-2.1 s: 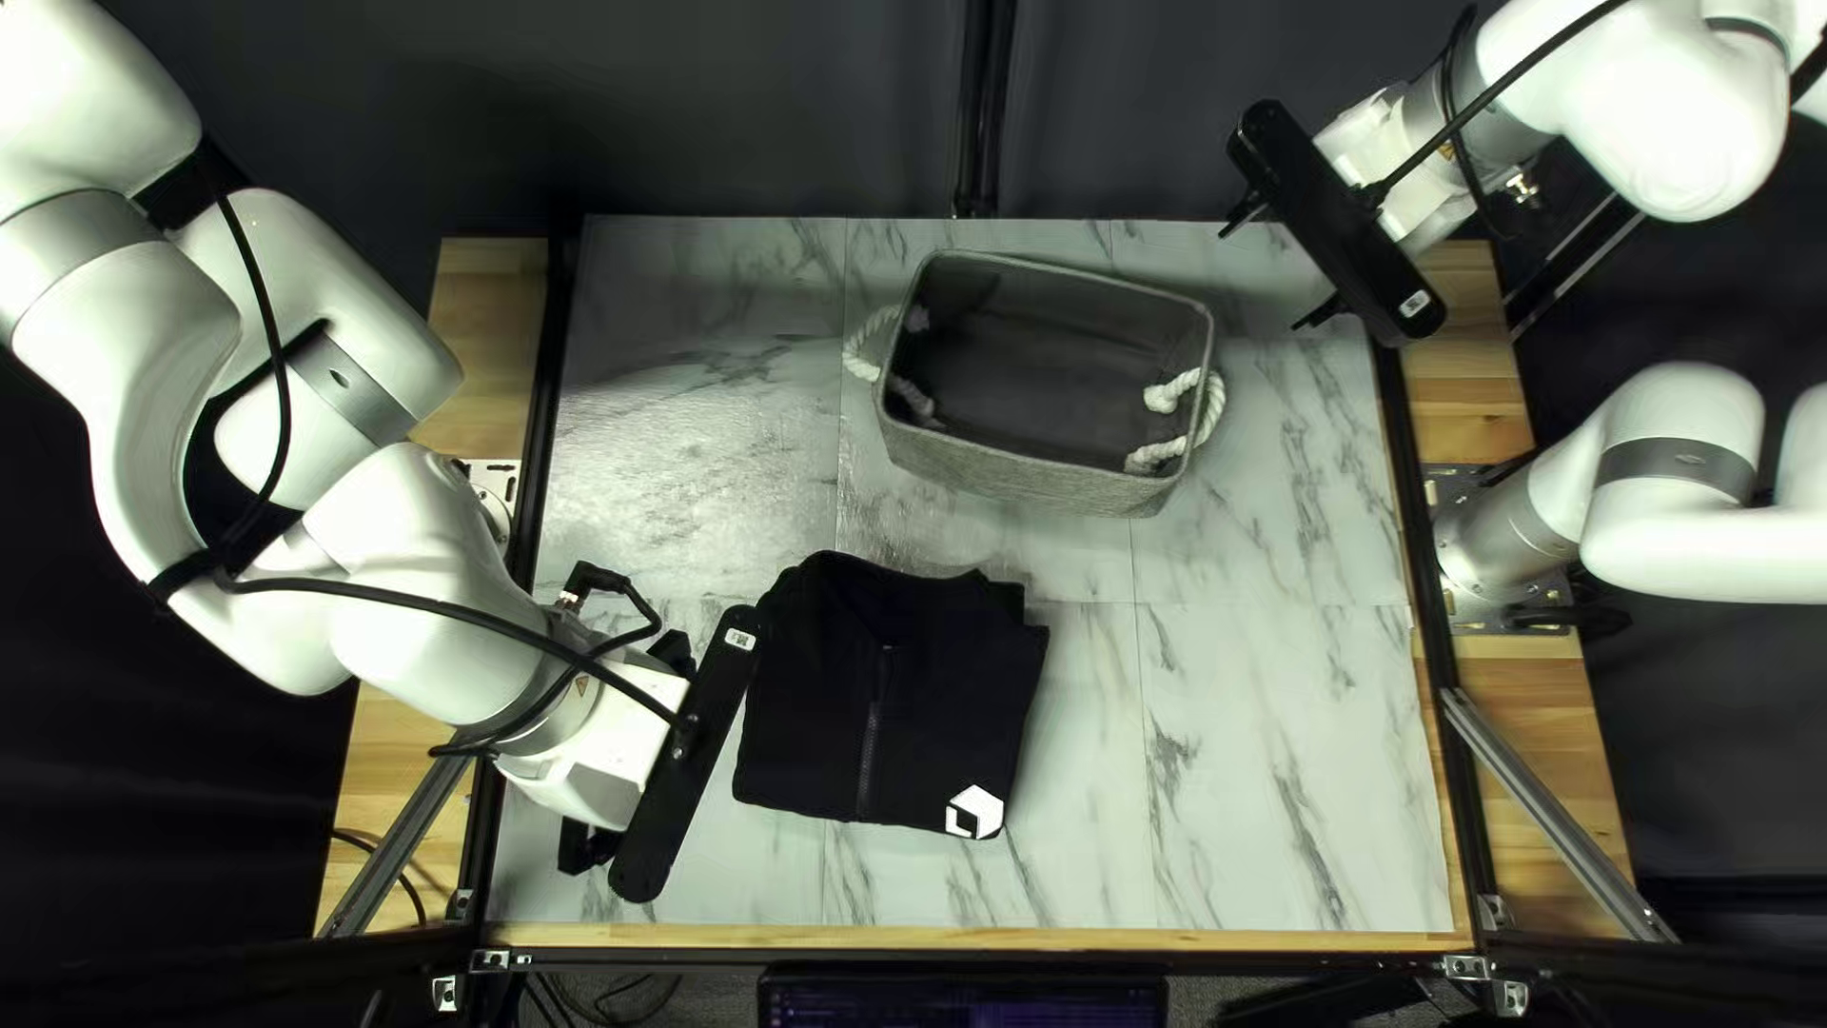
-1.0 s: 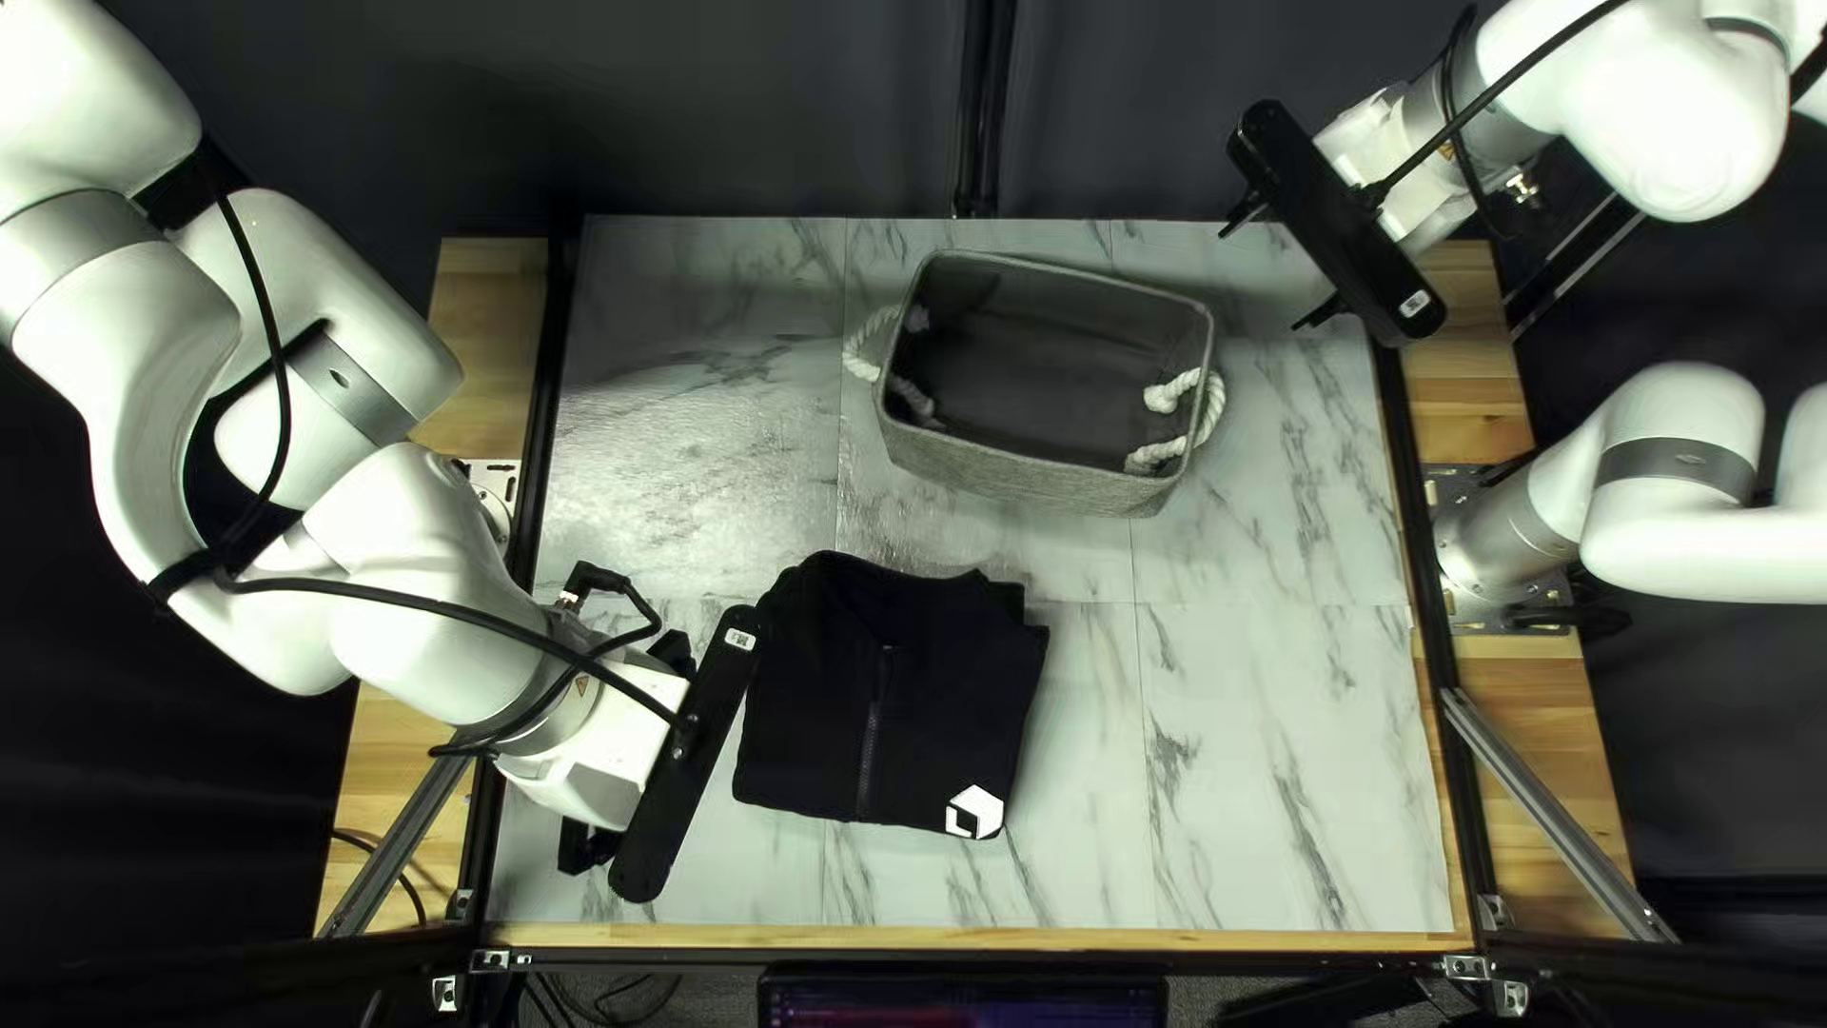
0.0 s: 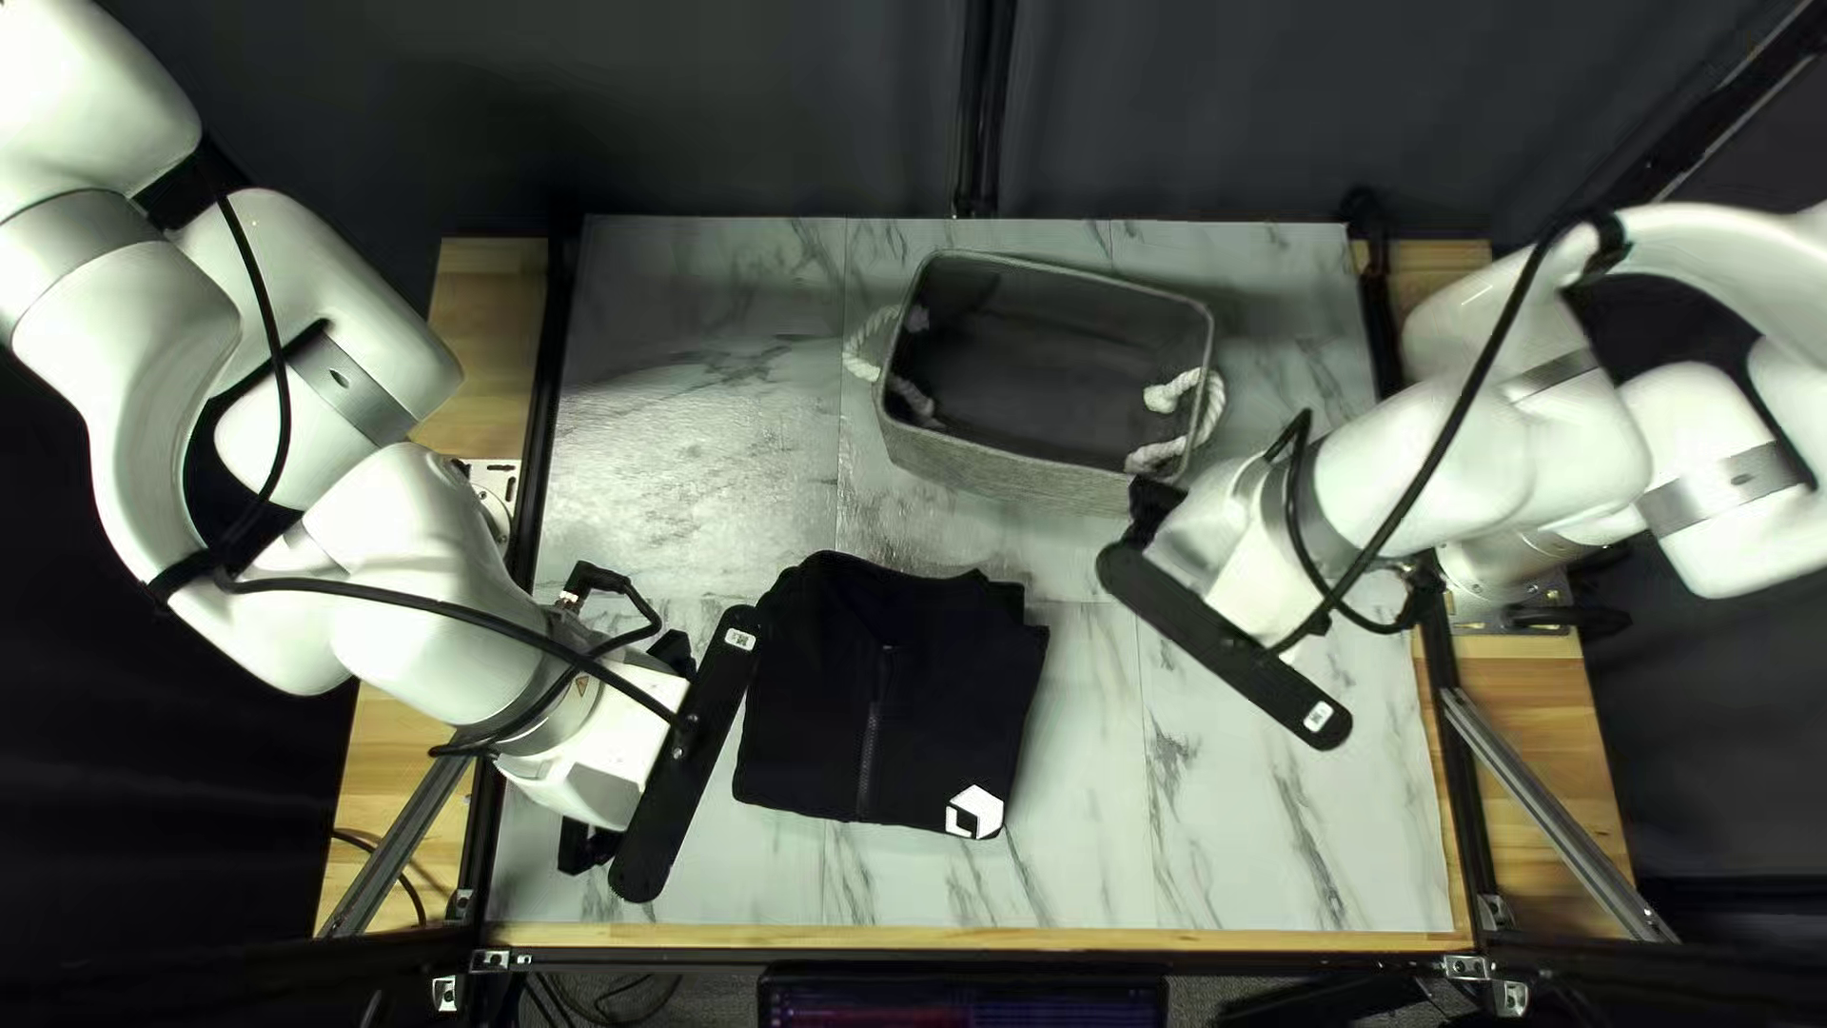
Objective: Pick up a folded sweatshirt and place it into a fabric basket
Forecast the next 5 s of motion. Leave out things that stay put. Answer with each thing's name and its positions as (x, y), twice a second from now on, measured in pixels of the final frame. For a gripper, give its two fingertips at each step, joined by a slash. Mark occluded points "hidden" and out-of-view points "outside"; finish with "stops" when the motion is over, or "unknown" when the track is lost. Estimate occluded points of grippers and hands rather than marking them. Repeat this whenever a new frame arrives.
right gripper: (1116, 531)/(1233, 631) (1100, 543)/(1217, 640) (1093, 598)/(1188, 663) (1071, 653)/(1128, 680) (1051, 669)/(1088, 679) (1037, 660)/(1069, 668) (1023, 650)/(1050, 657) (1026, 648)/(1046, 654) (1032, 645)/(1046, 652) (1011, 627)/(1027, 640) (980, 620)/(998, 634)

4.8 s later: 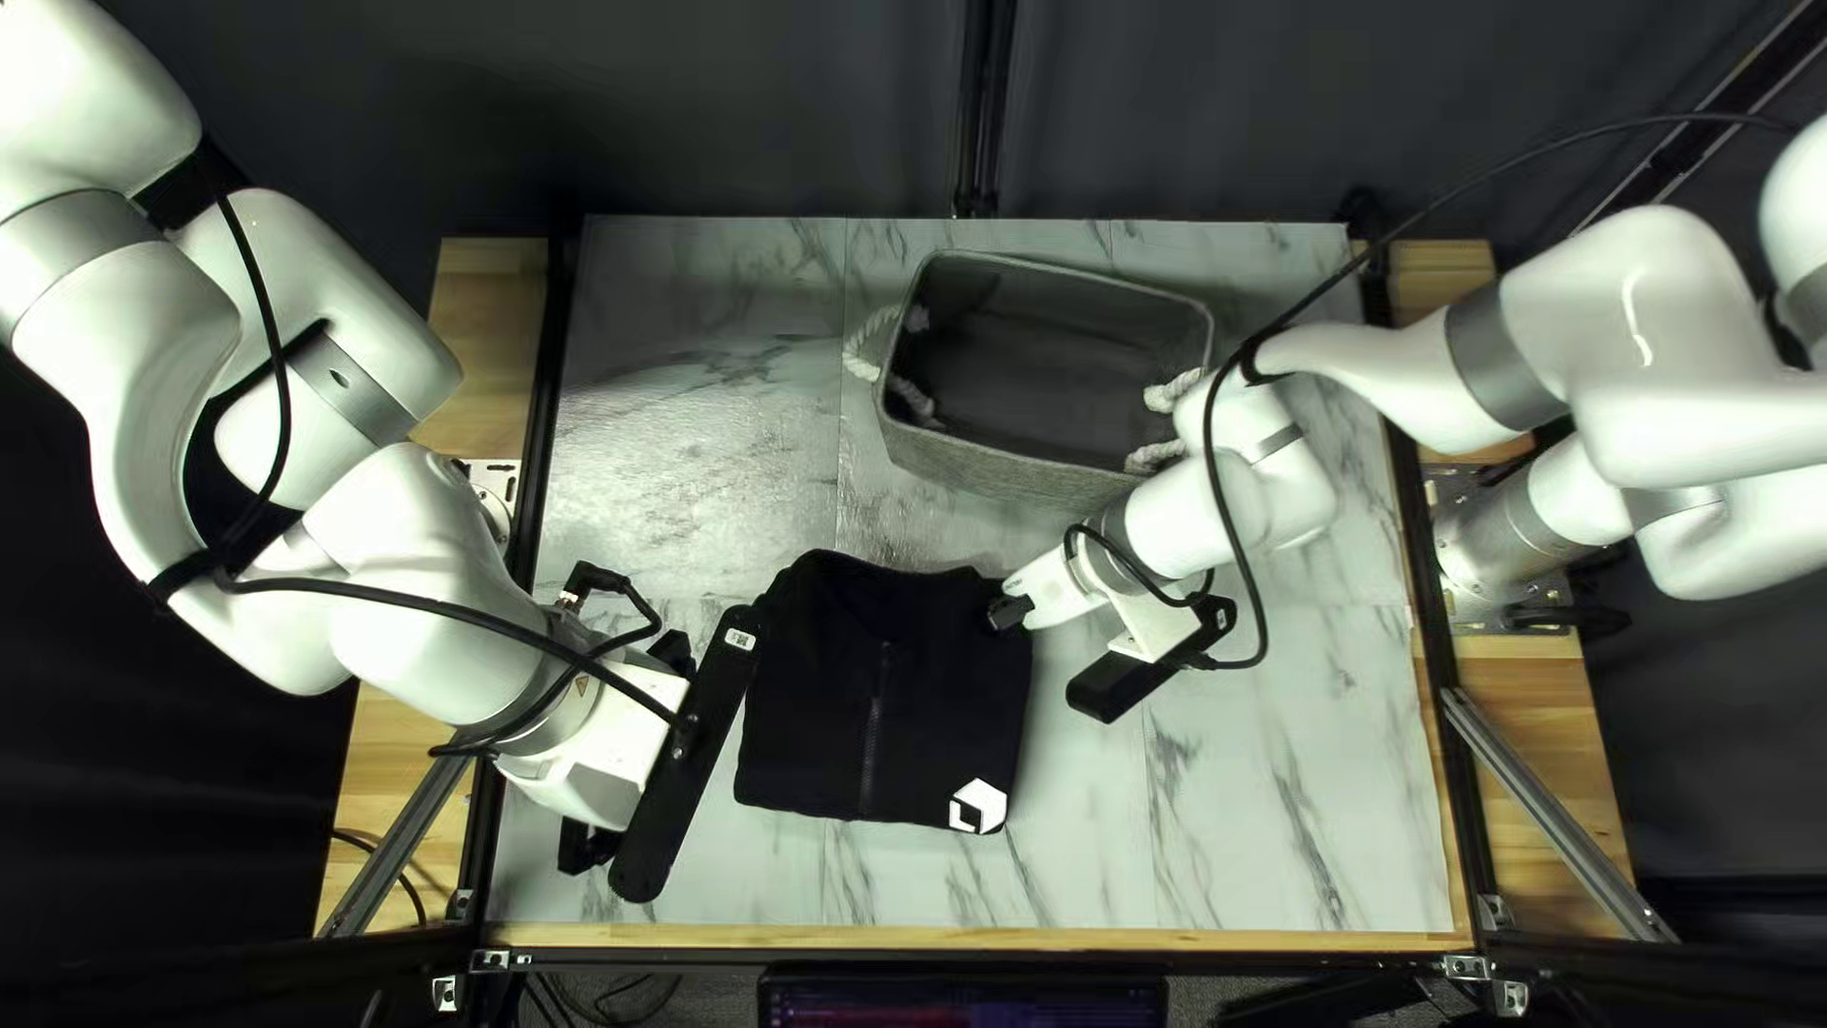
folded black sweatshirt: (885, 694) (880, 693) (877, 696) (894, 695) (920, 698) (926, 701) (930, 704) (929, 709) stops
left gripper: (617, 851)/(694, 680) (617, 851)/(694, 680) (617, 851)/(694, 680) (617, 851)/(694, 680) (626, 850)/(702, 679) (665, 844)/(736, 675) (776, 776)/(830, 618) (838, 700)/(870, 552) (838, 666)/(867, 529) (839, 677)/(886, 556) (844, 703)/(901, 613)
right gripper: (985, 620)/(1005, 634) (970, 630)/(986, 633) (960, 645)/(971, 632) (981, 641)/(984, 638) (1017, 651)/(1020, 648) (1031, 664)/(1034, 661) (1036, 675)/(1039, 672) (1031, 681)/(1034, 679) stops

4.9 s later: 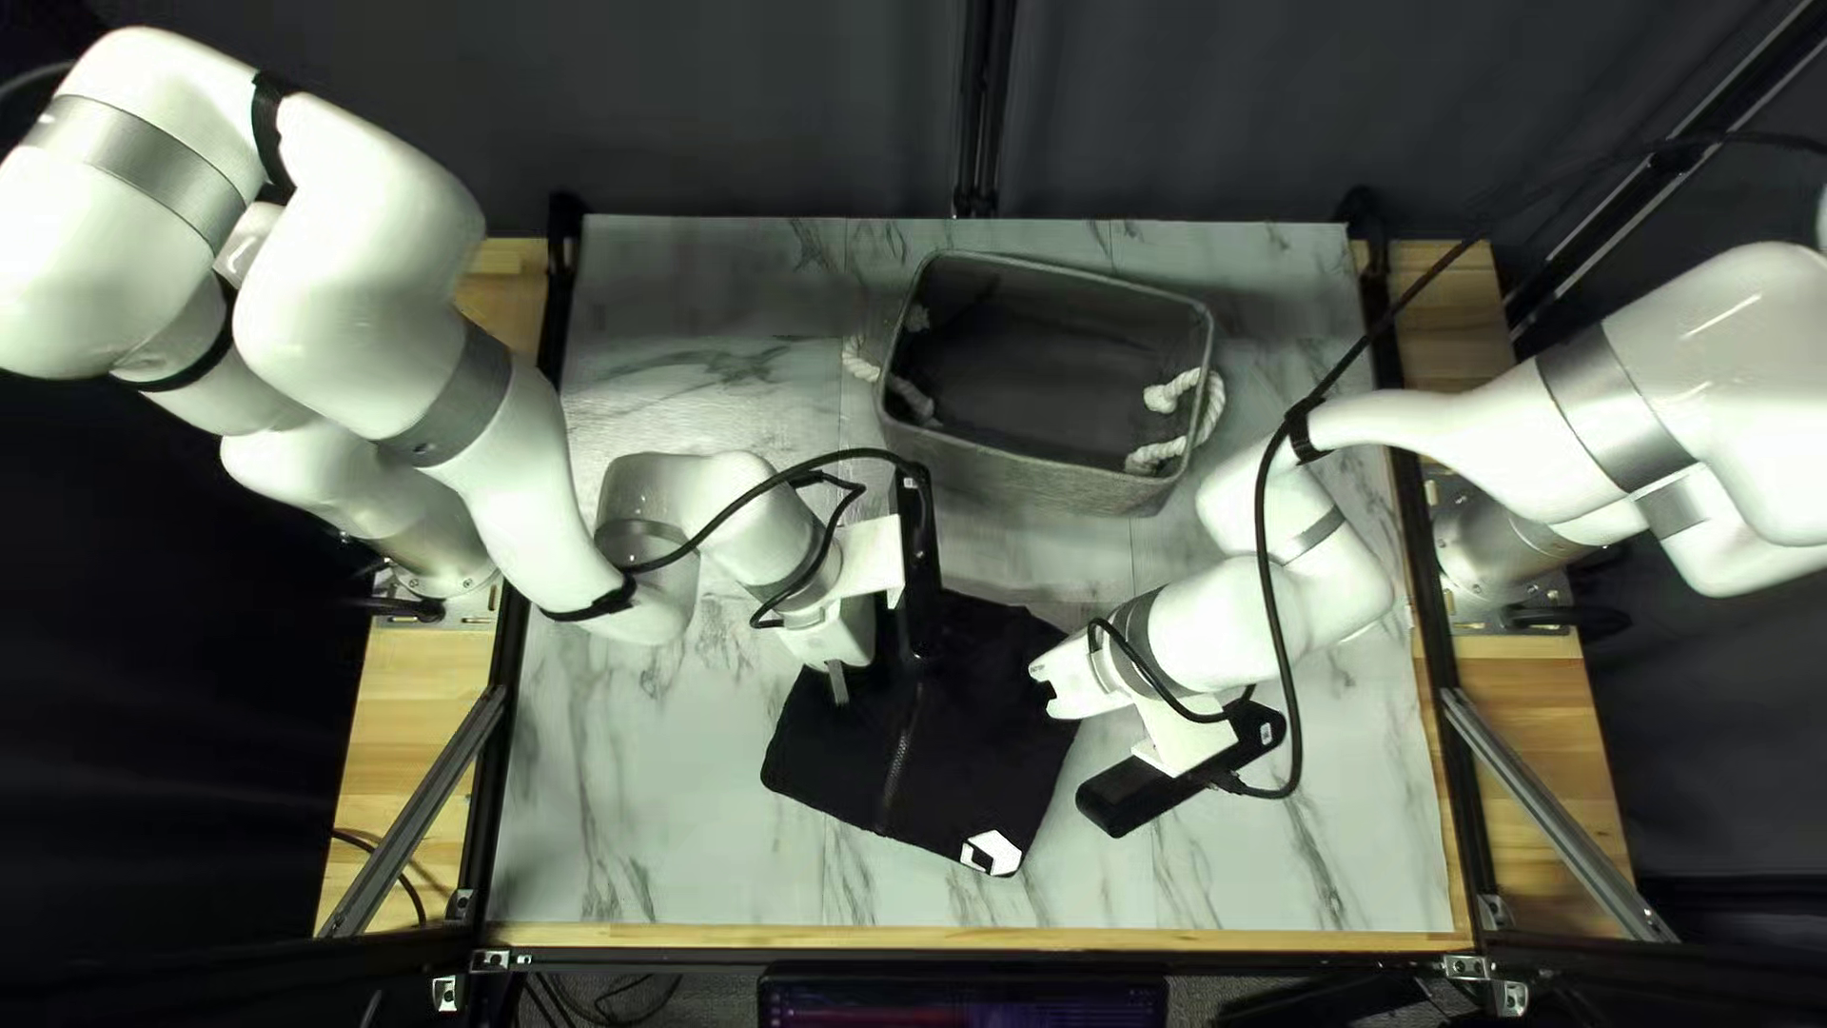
folded black sweatshirt: (925, 720) (923, 726) (939, 682) (979, 557) (1032, 419) (1043, 372) (1039, 382) (1021, 413) (991, 468) (992, 482) (1014, 470)
gray fabric basket: (1042, 383) (1042, 383) (1042, 383) (1042, 383) (1042, 383) (1039, 389) (1034, 399) (1017, 427) (988, 476) (988, 490) (1010, 478)
left gripper: (842, 705)/(908, 600) (854, 690)/(865, 681) (854, 654)/(865, 645) (916, 512)/(927, 503) (957, 377)/(968, 370) (968, 333)/(979, 327) (968, 354)/(979, 349) (951, 381)/(962, 376) (918, 416)/(930, 410) (924, 437)/(935, 432) (934, 433)/(957, 412)
right gripper: (1019, 688)/(1022, 685) (1020, 687)/(1023, 684) (1039, 665)/(1042, 662) (1090, 550)/(1093, 548) (1131, 380)/(1134, 377) (1141, 316)/(1144, 313) (1140, 329)/(1143, 326) (1124, 363)/(1127, 360) (1093, 420)/(1096, 417) (1091, 436)/(1093, 433) (1107, 419)/(1114, 423)

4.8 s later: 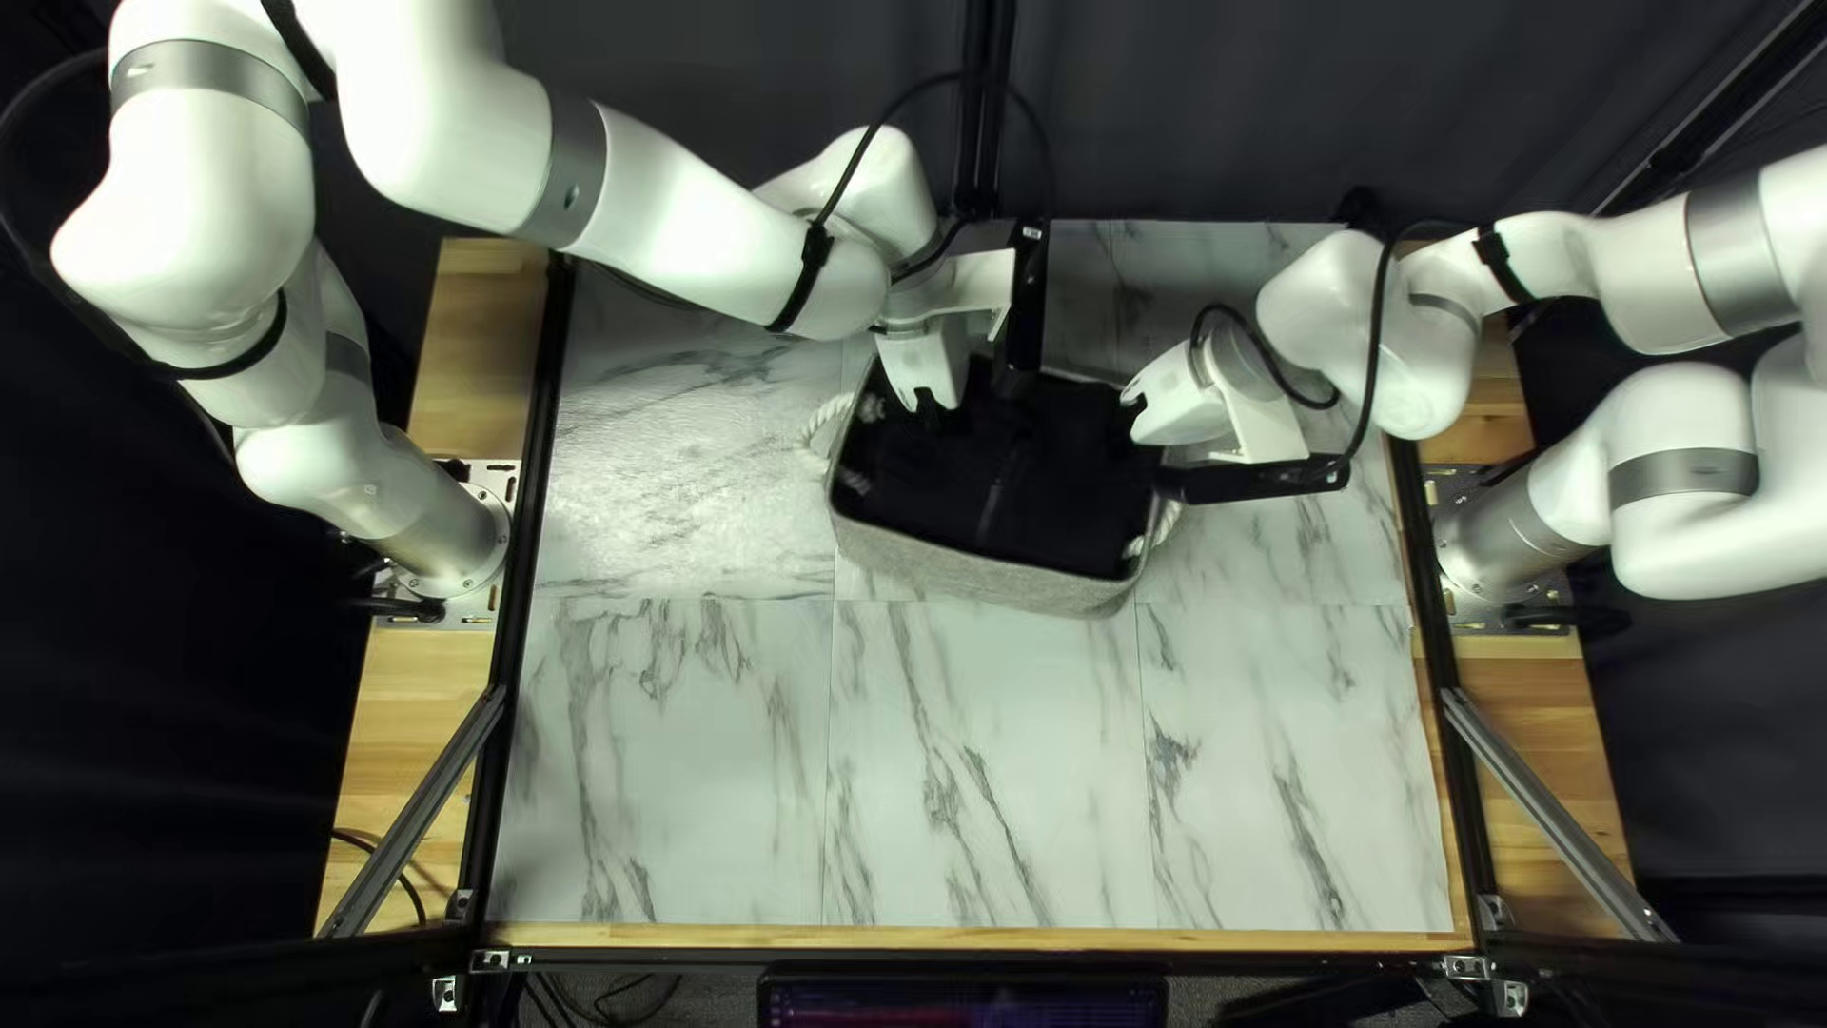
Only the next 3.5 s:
left gripper: (942, 431)/(954, 425) (916, 436)/(963, 383) (861, 448)/(933, 330) (749, 545)/(844, 399) (657, 669)/(768, 522) (634, 720)/(748, 571) stops
right gripper: (1105, 425)/(1108, 423) (1112, 406)/(1127, 425) (1134, 357)/(1163, 397) (1156, 275)/(1210, 340) (1172, 196)/(1241, 282) (1179, 166)/(1247, 260) stops

